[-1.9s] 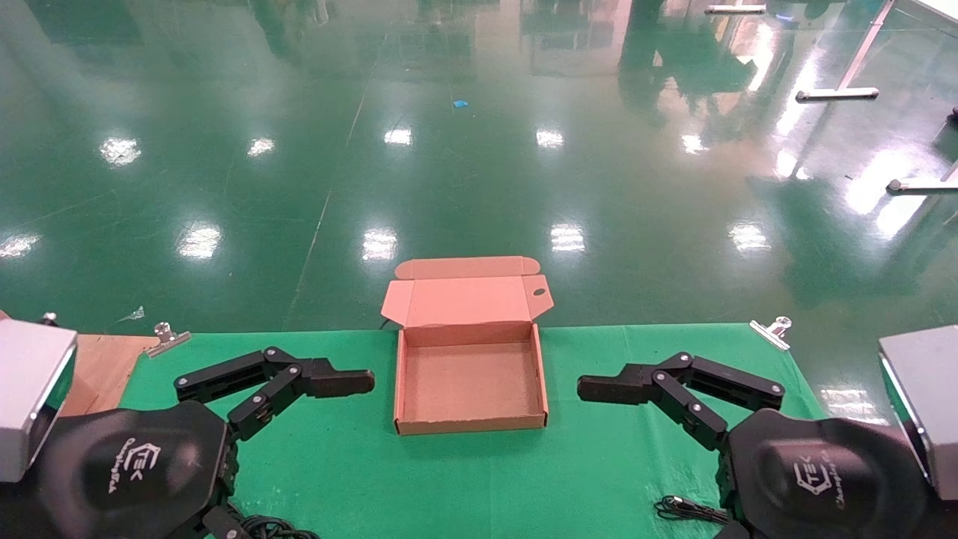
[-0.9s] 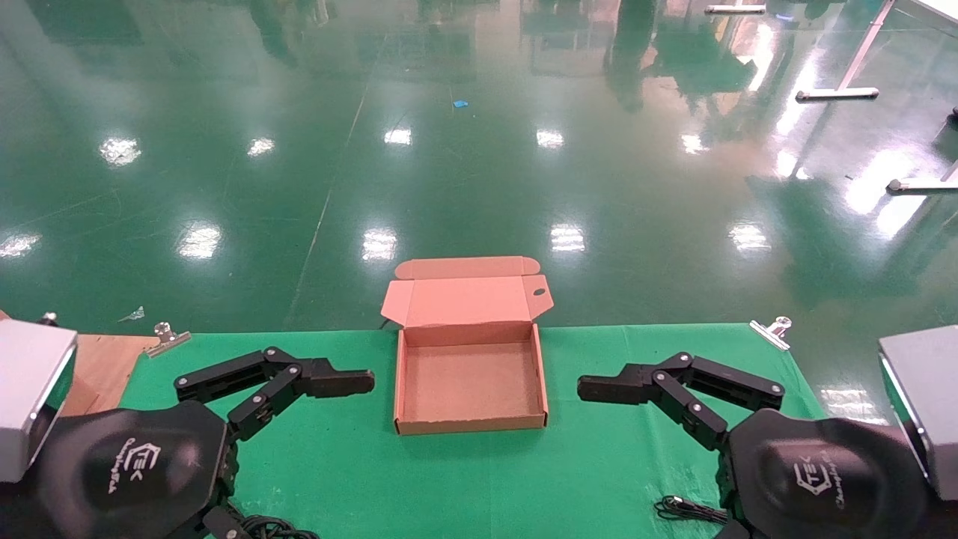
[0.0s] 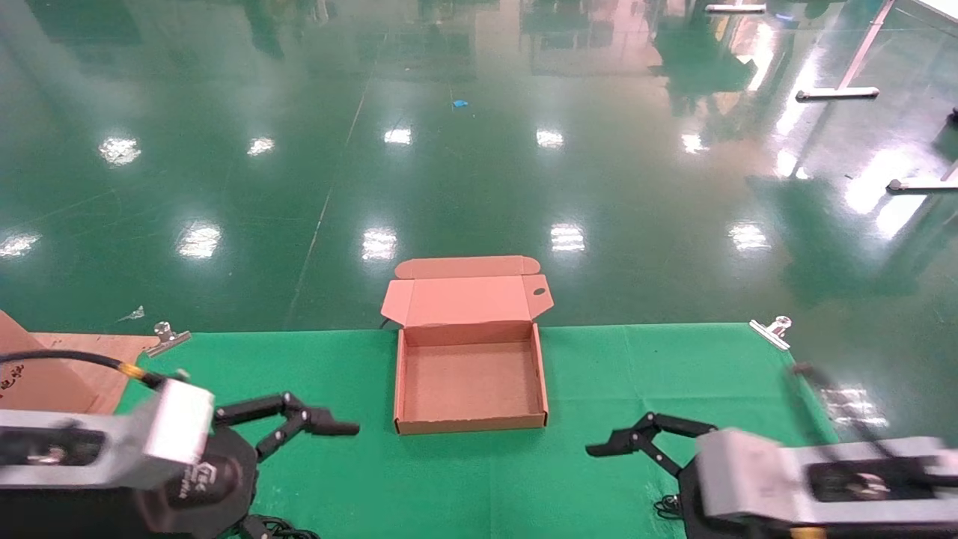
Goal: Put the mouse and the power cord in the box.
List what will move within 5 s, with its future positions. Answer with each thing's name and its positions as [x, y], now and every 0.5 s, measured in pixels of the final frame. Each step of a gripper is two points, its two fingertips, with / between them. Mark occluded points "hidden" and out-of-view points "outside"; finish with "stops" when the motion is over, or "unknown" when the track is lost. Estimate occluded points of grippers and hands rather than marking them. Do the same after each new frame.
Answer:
black coiled power cord: [266, 535] [266, 535] [266, 535] [266, 535] [266, 535] [266, 535] [270, 533] [279, 530] [301, 491] [341, 399] [381, 306]
black wired mouse: [709, 520] [709, 520] [709, 520] [709, 520] [709, 520] [709, 520] [710, 519] [712, 516] [690, 489] [634, 422] [577, 356]
robot's left gripper: outside/[348, 445] outside/[283, 473] outside/[268, 495] outside/[267, 500] outside/[268, 502] outside/[267, 502] outside/[265, 493] [253, 536]/[263, 508] [262, 527]/[268, 511] [287, 436]/[293, 422] [345, 322]/[350, 309]
robot's right gripper: outside/[597, 483] outside/[660, 479] outside/[683, 484] outside/[694, 488] outside/[696, 493] outside/[699, 487] [712, 524]/[701, 479] [709, 519]/[704, 500] [696, 502]/[694, 496] [663, 414]/[661, 408] [596, 313]/[595, 308]

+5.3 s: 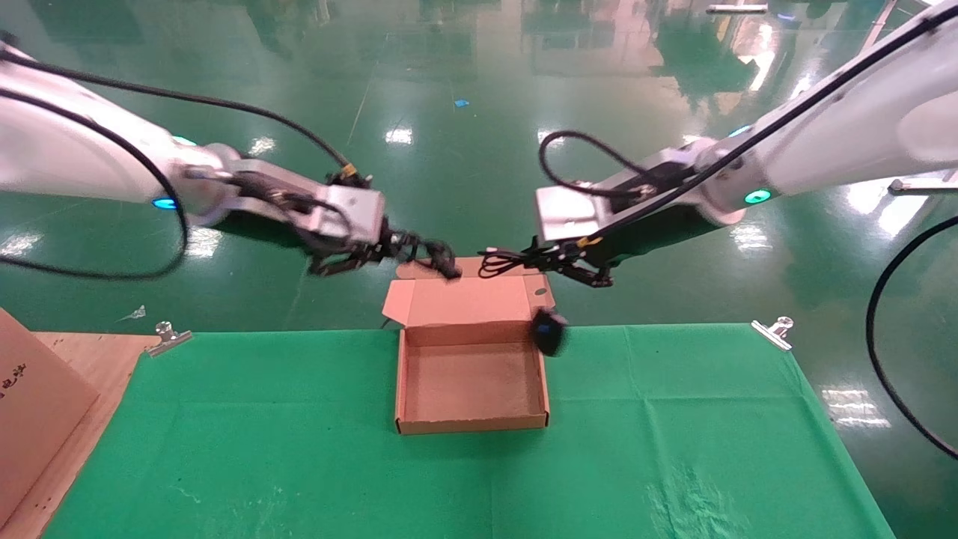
black coiled power cord: [406, 250] [432, 276] [459, 302] [478, 330] [487, 350] [486, 362] [493, 384] stops
black wired mouse: [543, 316] [534, 313] [524, 309] [551, 316] [545, 329] [527, 330] [488, 328] [474, 338] [497, 361] [500, 370] [500, 371]
robot's left gripper: [376, 269]/[380, 256] [387, 255]/[388, 242] [424, 291]/[426, 279] [454, 335]/[454, 323] [466, 347]/[465, 335] [471, 353]/[471, 330] [443, 343]/[439, 301] [390, 353]/[380, 300] [364, 351]/[350, 296] [366, 349]/[351, 295] [387, 344]/[365, 286]
robot's right gripper: [548, 283]/[547, 278] [522, 261]/[522, 256] [530, 262]/[530, 258] [539, 280]/[539, 275] [544, 288]/[543, 283] [523, 286]/[522, 281] [481, 287]/[480, 282] [455, 319]/[454, 314] [488, 353]/[487, 348] [491, 366]/[489, 357] [471, 411]/[473, 382]

